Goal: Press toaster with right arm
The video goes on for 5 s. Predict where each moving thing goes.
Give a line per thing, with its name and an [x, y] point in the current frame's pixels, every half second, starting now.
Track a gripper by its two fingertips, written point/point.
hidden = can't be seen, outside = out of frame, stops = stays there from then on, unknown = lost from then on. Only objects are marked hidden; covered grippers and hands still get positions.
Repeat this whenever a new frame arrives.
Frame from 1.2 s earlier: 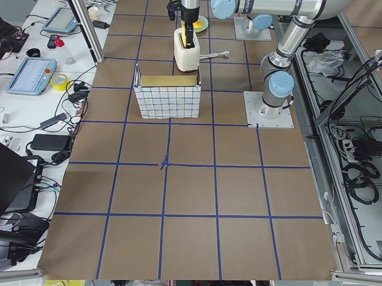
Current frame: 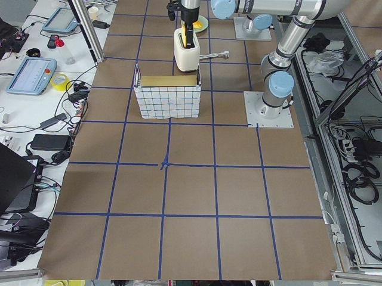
left gripper: outside outside outside outside outside outside [180, 27]/[181, 27] [180, 29]/[181, 29] [180, 32]/[181, 32] [180, 36]/[181, 36] [180, 38]/[181, 38]

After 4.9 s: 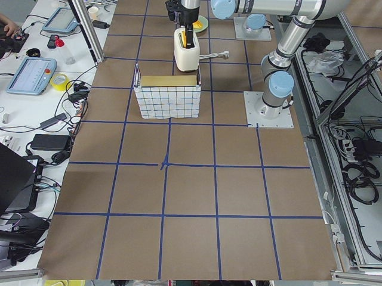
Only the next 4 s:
left gripper: [180, 39]/[181, 39] [180, 31]/[181, 31] [180, 22]/[181, 22] outside outside outside outside outside outside

